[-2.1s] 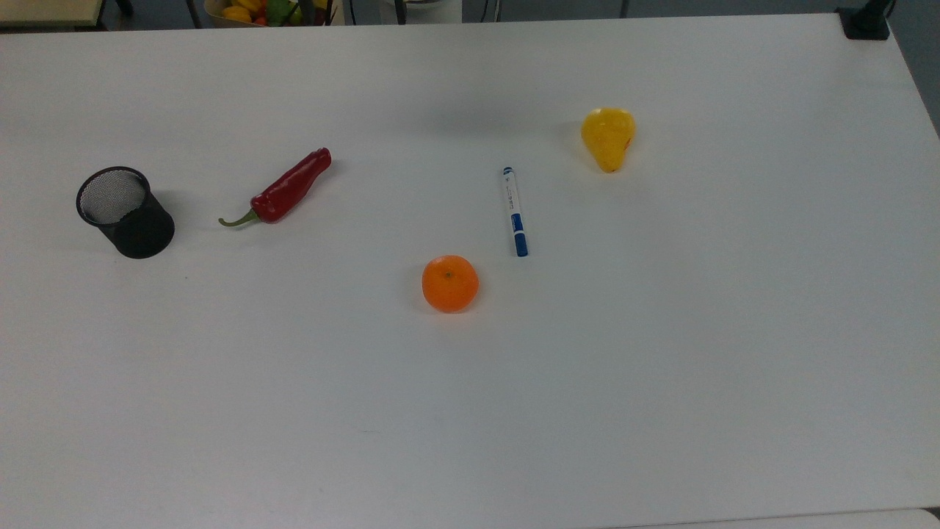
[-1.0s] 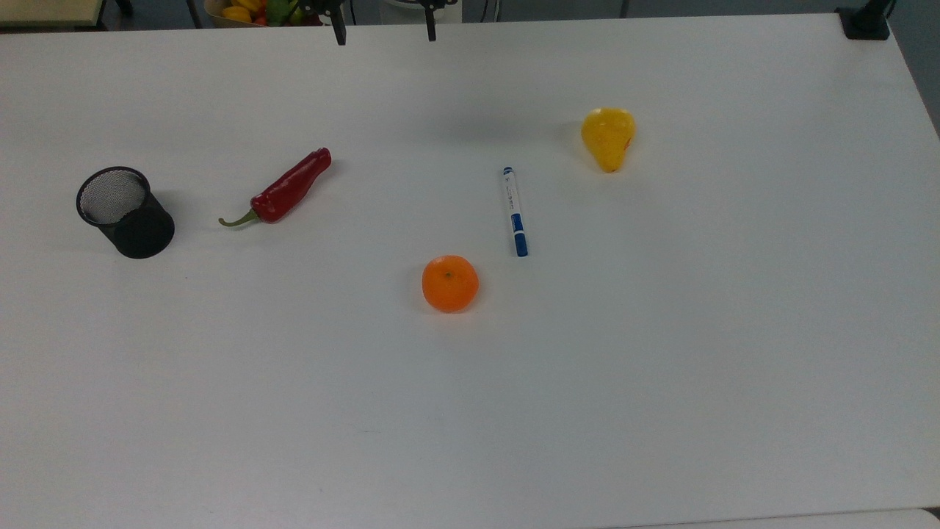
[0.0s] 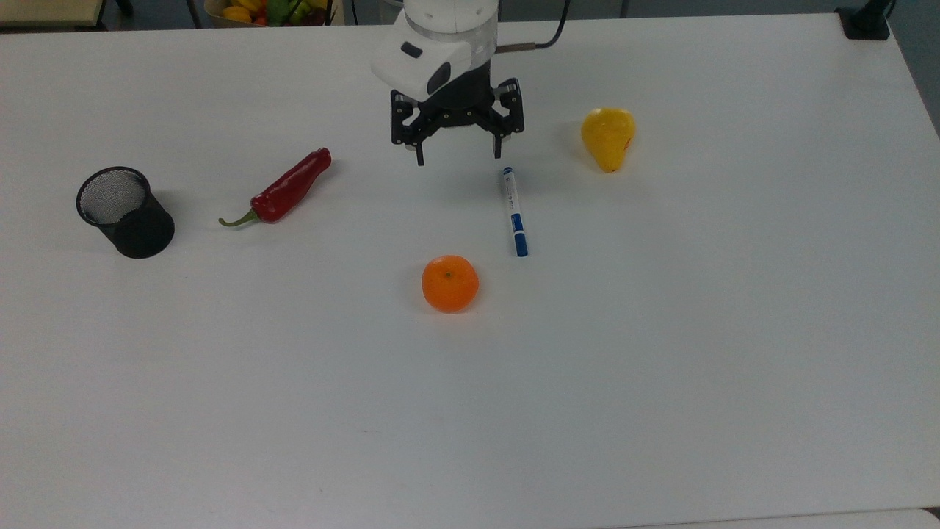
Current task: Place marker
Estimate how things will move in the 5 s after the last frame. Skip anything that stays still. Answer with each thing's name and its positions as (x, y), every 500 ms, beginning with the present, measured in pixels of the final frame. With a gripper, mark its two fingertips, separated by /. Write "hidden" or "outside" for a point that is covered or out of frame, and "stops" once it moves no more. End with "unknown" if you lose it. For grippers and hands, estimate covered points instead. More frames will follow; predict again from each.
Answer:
white marker with blue cap: (515, 212) (515, 212) (511, 212) (504, 213) (505, 213) (502, 216) (485, 194) (469, 126) (378, 44) (233, 41) (119, 75)
black two-finger gripper: (421, 165)/(498, 157) (449, 192)/(519, 189) (470, 206)/(524, 205) (486, 211)/(518, 211) (491, 213)/(513, 212) (492, 216)/(509, 215) (478, 194)/(495, 196) (458, 123)/(478, 123) (368, 42)/(390, 42) (226, 37)/(249, 40) (114, 69)/(138, 77)

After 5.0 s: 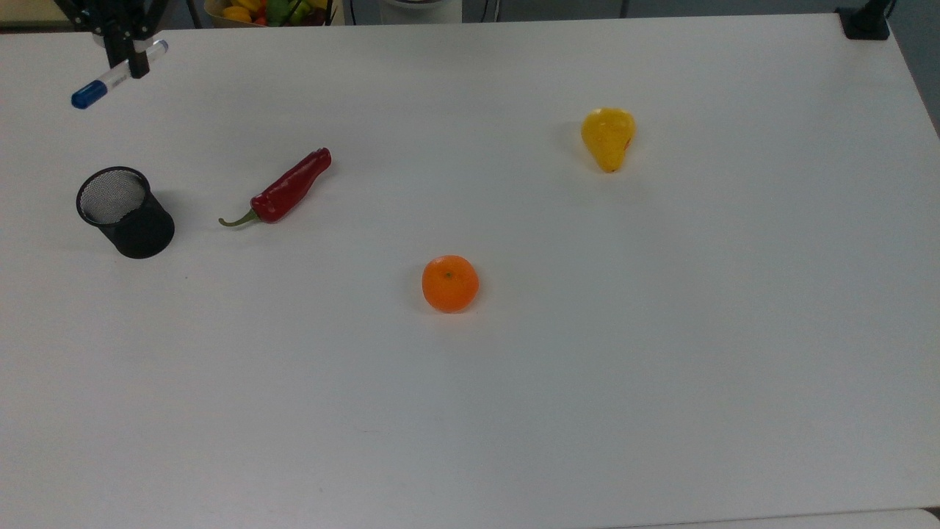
white marker with blue cap: (120, 73) (51, 116) (32, 151) (64, 178) (69, 195) (84, 208) (111, 213) (122, 213) stops
black two-finger gripper: (116, 68)/(139, 76) (49, 110)/(68, 122) (32, 145)/(50, 158) (63, 174)/(79, 186) (67, 190)/(82, 201) (80, 202)/(96, 212) (80, 204)/(106, 219) (72, 180)/(120, 203) (72, 131)/(144, 157) outside outside

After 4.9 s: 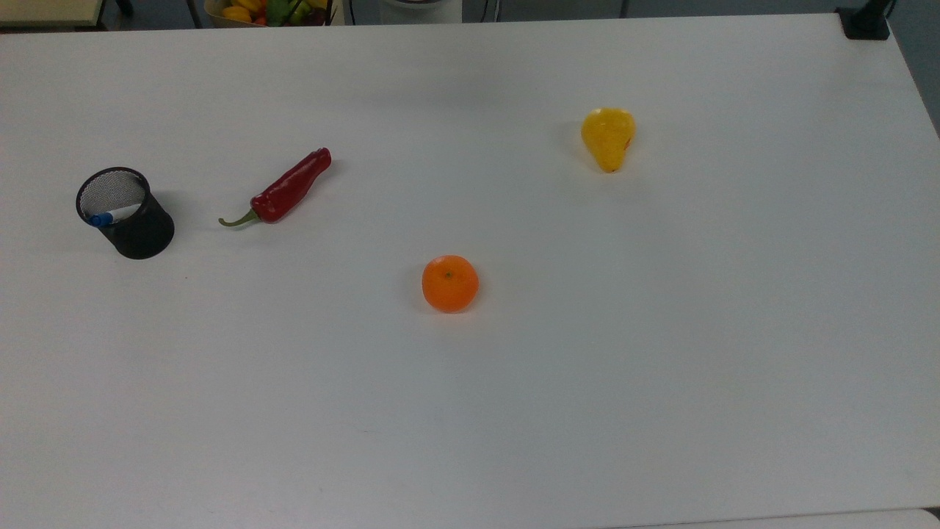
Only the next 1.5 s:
black two-finger gripper: outside outside (331, 17)/(423, 16) (311, 22)/(404, 21)

